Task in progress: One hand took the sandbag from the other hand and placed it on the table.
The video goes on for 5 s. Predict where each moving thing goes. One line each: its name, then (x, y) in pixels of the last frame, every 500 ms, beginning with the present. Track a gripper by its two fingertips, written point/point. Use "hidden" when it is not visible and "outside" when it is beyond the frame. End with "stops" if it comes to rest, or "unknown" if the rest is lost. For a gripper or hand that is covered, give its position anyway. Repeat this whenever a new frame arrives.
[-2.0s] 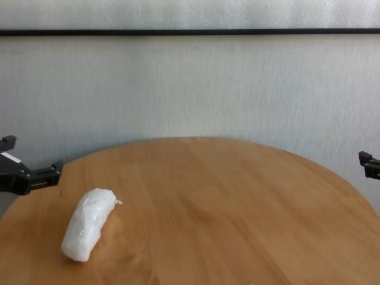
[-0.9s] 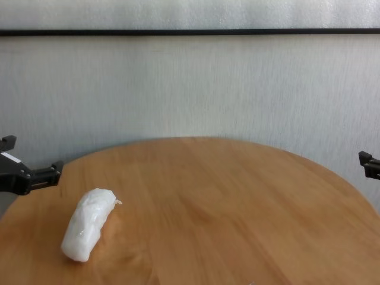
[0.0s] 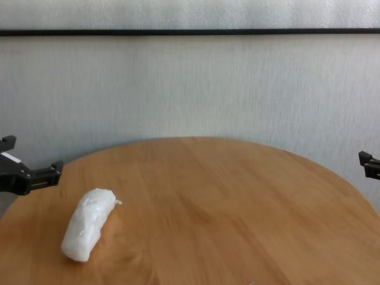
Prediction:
robot's left gripper: (15, 130)/(60, 154) (17, 130)/(62, 154) (25, 147)/(69, 164) (43, 176)/(88, 188) (50, 186)/(97, 199) (52, 197)/(98, 209) (54, 204)/(99, 215) (58, 206)/(103, 218) (58, 210)/(103, 221) (56, 215)/(101, 225) (56, 216)/(100, 226)

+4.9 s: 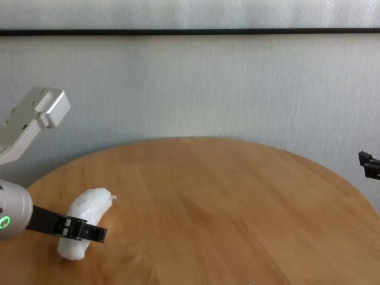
white plastic-wrapped sandbag: (84, 223) (84, 223) (82, 223) (83, 222) (84, 221) (85, 221) (85, 221) (122, 176) (176, 138) (204, 118) (232, 96)
robot's left gripper: (56, 216)/(100, 226) (56, 216)/(100, 226) (61, 217)/(97, 225) (66, 218)/(92, 224) (67, 218)/(90, 223) (69, 218)/(89, 223) (70, 217)/(90, 222) (92, 188)/(111, 194) (147, 140)/(165, 147) (183, 118)/(200, 125) (205, 106)/(222, 110)

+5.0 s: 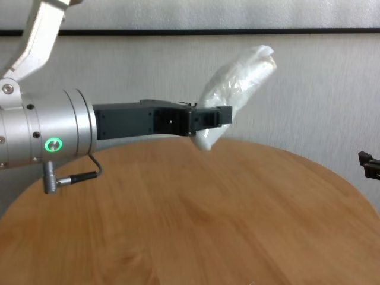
white plastic-wrapped sandbag: (232, 96) (250, 115) (247, 119) stops
robot's left gripper: (205, 106)/(222, 110) (225, 115)/(242, 119) (227, 121)/(244, 125) stops
robot's right gripper: (357, 158)/outside (357, 158)/outside (357, 158)/outside (352, 155)/outside (329, 137)/(374, 113) (335, 119)/(377, 108) (338, 94)/(364, 111) (302, 82)/(317, 113) (276, 74)/(289, 111) (259, 77)/(272, 114) (247, 79)/(261, 116)

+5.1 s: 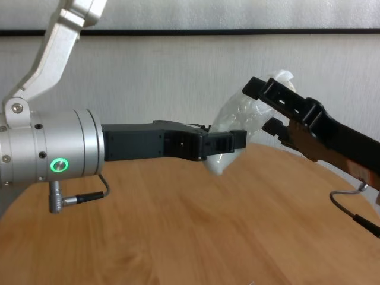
white plastic-wrapped sandbag: (249, 119) (249, 119) (249, 119) (249, 120) (249, 120) (248, 119) (246, 120) (242, 126) (242, 131) (268, 127) (305, 140)
robot's left gripper: (227, 121)/(244, 125) (227, 121)/(244, 125) (227, 121)/(244, 125) (227, 121)/(244, 125) (227, 121)/(244, 125) (227, 121)/(244, 125) (226, 121)/(244, 125) (224, 120)/(249, 126) (218, 119)/(255, 128) (191, 116)/(231, 125) (126, 114)/(168, 120)
robot's right gripper: (245, 79)/(260, 116) (236, 79)/(252, 116) (233, 78)/(248, 114) (235, 80)/(247, 110) (237, 84)/(246, 106) (237, 82)/(247, 102) (234, 85)/(244, 105) (229, 91)/(241, 110) (231, 95)/(244, 113) (251, 98)/(266, 114) (281, 113)/(298, 124)

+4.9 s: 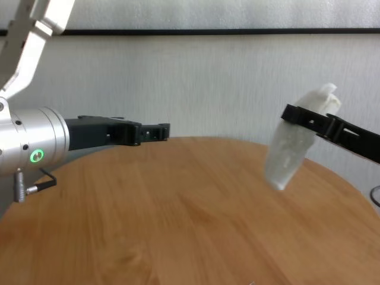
white plastic-wrapped sandbag: (299, 137) (329, 152) (349, 164) (351, 176) (341, 189) (339, 186) (335, 186) (302, 179) (272, 194) (256, 202) (258, 202)
robot's left gripper: (139, 114)/(181, 120) (91, 113)/(136, 119) (78, 113)/(124, 119) (76, 110)/(122, 116) stops
robot's right gripper: (275, 109)/(292, 121) (303, 131)/(323, 138) (326, 142)/(347, 147) (327, 156)/(348, 159) (319, 170)/(339, 171) (314, 172)/(334, 172) (311, 171)/(331, 171) (308, 170)/(335, 170) (306, 170)/(339, 170) (305, 169)/(339, 169) (282, 153)/(315, 153)

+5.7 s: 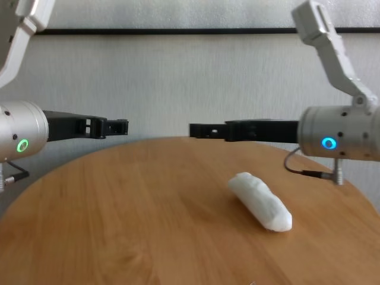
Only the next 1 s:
robot's right gripper: (200, 130)/(233, 129) (172, 132)/(206, 130) (170, 134)/(204, 132)

